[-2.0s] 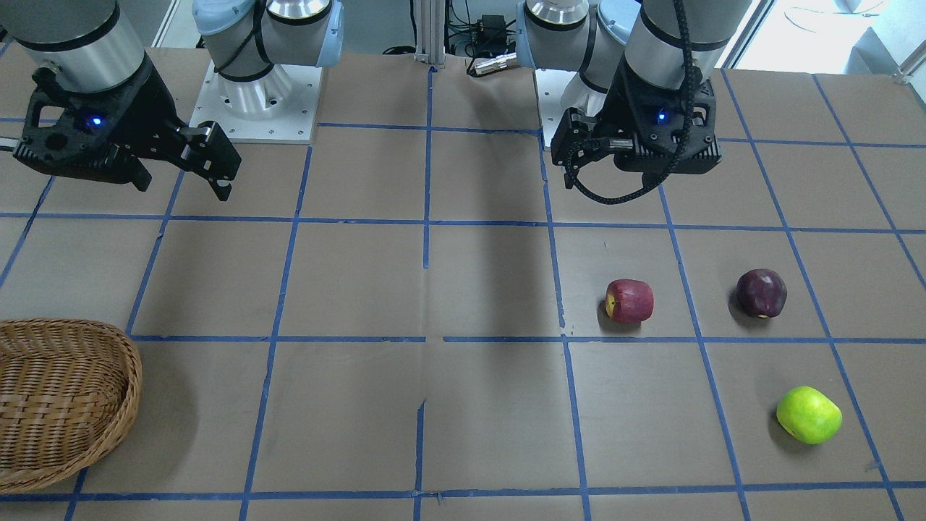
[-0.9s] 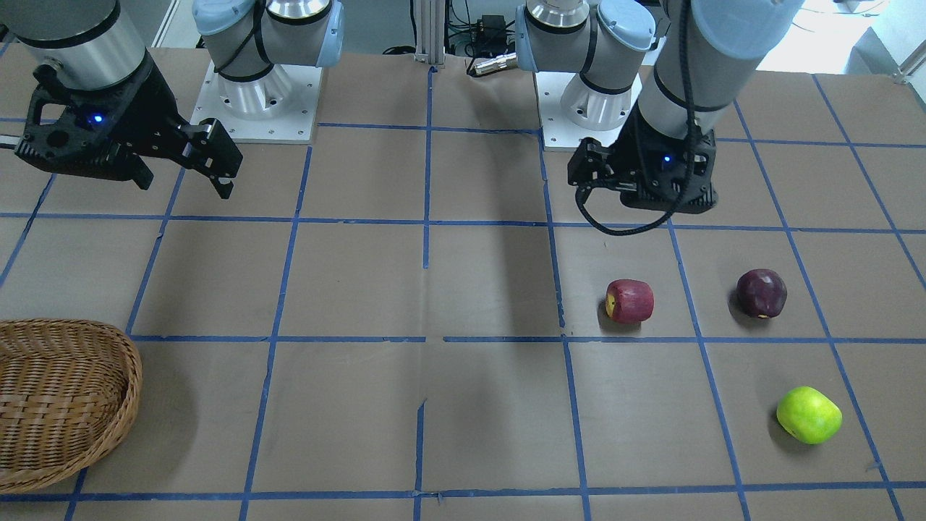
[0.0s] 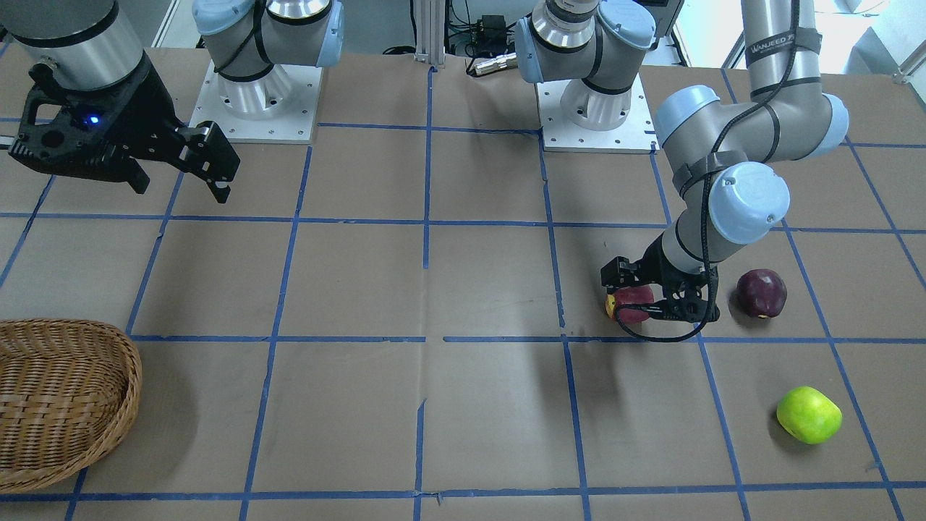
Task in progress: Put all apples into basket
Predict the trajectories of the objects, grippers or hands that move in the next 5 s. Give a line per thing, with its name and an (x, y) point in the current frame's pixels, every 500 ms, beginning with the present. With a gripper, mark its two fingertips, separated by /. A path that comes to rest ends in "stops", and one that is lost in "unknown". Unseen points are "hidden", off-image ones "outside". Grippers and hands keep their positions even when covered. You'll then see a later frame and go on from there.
red apple: (628, 301) (615, 297) (602, 293) (570, 291) (497, 290) (424, 289) (376, 288) stops
robot's left gripper: (660, 291)/(610, 288) (655, 300)/(607, 297) (646, 303)/(611, 302) (555, 279)/(517, 278) (437, 263)/(399, 261) (406, 279)/(367, 277) (429, 281)/(374, 274) (563, 280)/(504, 271) (727, 286)/(667, 282) (817, 290)/(761, 282) (811, 298)/(762, 288)
robot's right gripper: (223, 198)/(149, 189) (221, 202)/(145, 193) (221, 202)/(145, 193) (221, 203)/(146, 193) (221, 203)/(146, 194) (221, 202)/(146, 193) (222, 217)/(148, 207) (251, 253)/(182, 245) (352, 288)/(291, 287) (389, 291)/(333, 291) (400, 296)/(347, 296)

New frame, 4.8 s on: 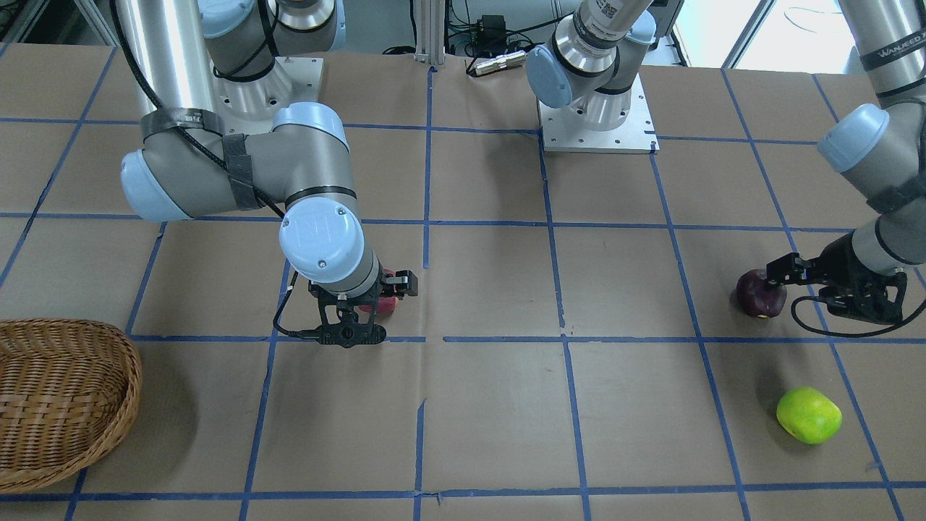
red apple: (376, 294) (376, 292) (366, 299) (352, 312) (281, 331) (155, 356) (29, 380) (23, 382) (30, 375) (32, 367) (33, 362)
dark purple apple: (760, 294) (760, 294) (760, 293) (762, 292) (718, 292) (630, 294) (543, 296) hidden hidden hidden (428, 298)
robot's left gripper: (816, 296)/(766, 286) (798, 303)/(752, 293) (785, 303)/(743, 294) (770, 295)/(730, 289) (768, 295)/(729, 289) (698, 310)/(653, 302) (566, 300)/(520, 298) (461, 291)/(416, 294) (441, 291)/(392, 295) (497, 304)/(443, 304) (704, 338)/(646, 332)
robot's right gripper: (398, 294)/(345, 294) (399, 298)/(347, 297) (395, 295)/(347, 292) (386, 306)/(348, 301) (292, 347)/(248, 337) (94, 361)/(40, 353) (24, 390)/outside (47, 389)/outside (54, 382)/outside (104, 350)/(35, 345) (290, 334)/(225, 330)

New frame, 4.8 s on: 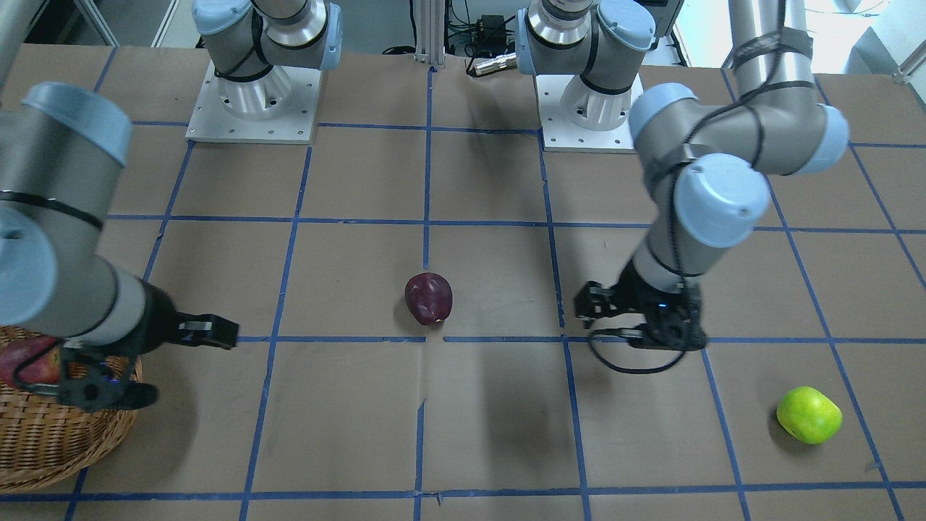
dark purple apple: (428, 298) (428, 298) (428, 298) (428, 301) (427, 309) (426, 318) (324, 347) hidden hidden hidden hidden
green apple: (809, 415) (809, 415) (809, 415) (808, 415) (807, 413) (806, 410) (765, 381) (660, 348) (524, 325) (426, 313) (409, 315)
robot's left gripper: (639, 326)/(582, 323) (805, 377)/(742, 358) (855, 443)/(791, 411) (844, 443)/(787, 412) (829, 432)/(776, 402) (827, 426)/(779, 399) (797, 390)/(748, 367) (692, 331)/(640, 318) (550, 312)/(497, 312) (450, 315)/(400, 317) (435, 315)/(384, 316)
robot's right gripper: (224, 342)/(157, 337) (402, 308)/(341, 309) (446, 305)/(391, 306) (451, 288)/(401, 288) (457, 287)/(407, 287) (453, 311)/(408, 307) (377, 339)/(327, 330) (152, 363)/(92, 360) (29, 373)/outside outside outside

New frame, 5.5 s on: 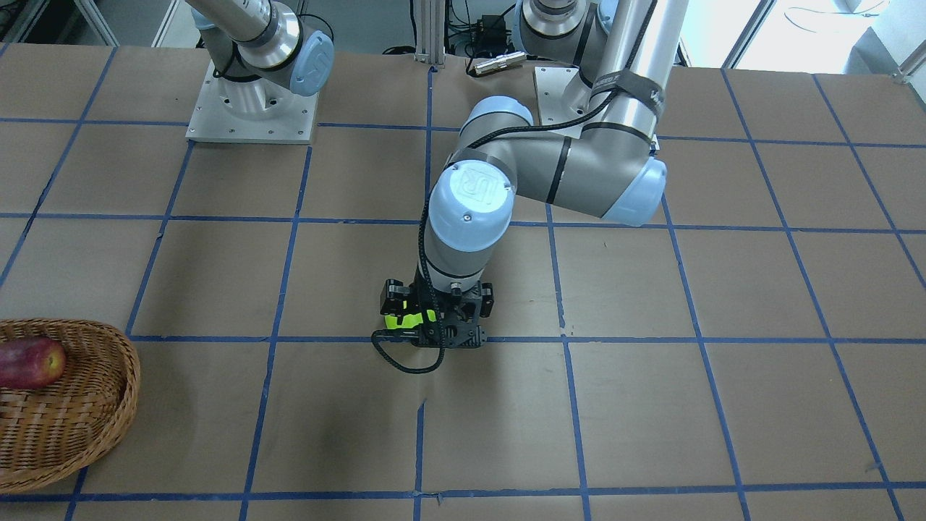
green apple: (409, 316) (409, 316) (409, 316) (409, 316) (409, 316) (409, 316) (409, 321) (409, 330) (294, 340) (139, 351) (38, 358)
robot's left gripper: (460, 320)/(402, 319) (583, 303)/(520, 298) (653, 256)/(583, 252) (662, 238)/(590, 234) (661, 231)/(589, 227) stops
robot's right gripper: outside (115, 361)/(49, 344) (317, 347)/(259, 323) (421, 333)/(369, 308) (436, 325)/(388, 302) (434, 323)/(387, 300) (432, 323)/(386, 301) (433, 337)/(390, 317) (351, 358)/(302, 332) (133, 369)/(76, 345) (54, 371)/outside

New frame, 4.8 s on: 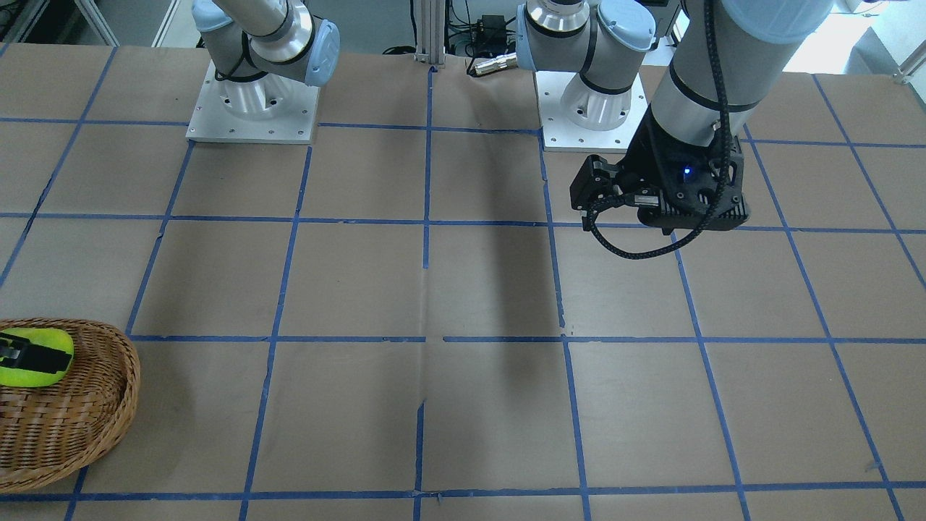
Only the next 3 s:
green apple: (33, 357) (48, 360) (63, 362) (77, 365) stops
robot's right gripper: (61, 363)/(2, 347) (70, 378)/(15, 365) (72, 372)/(12, 358) (72, 322)/(3, 307) (165, 250)/(90, 232) (241, 178)/(167, 162) (255, 165)/(185, 152)

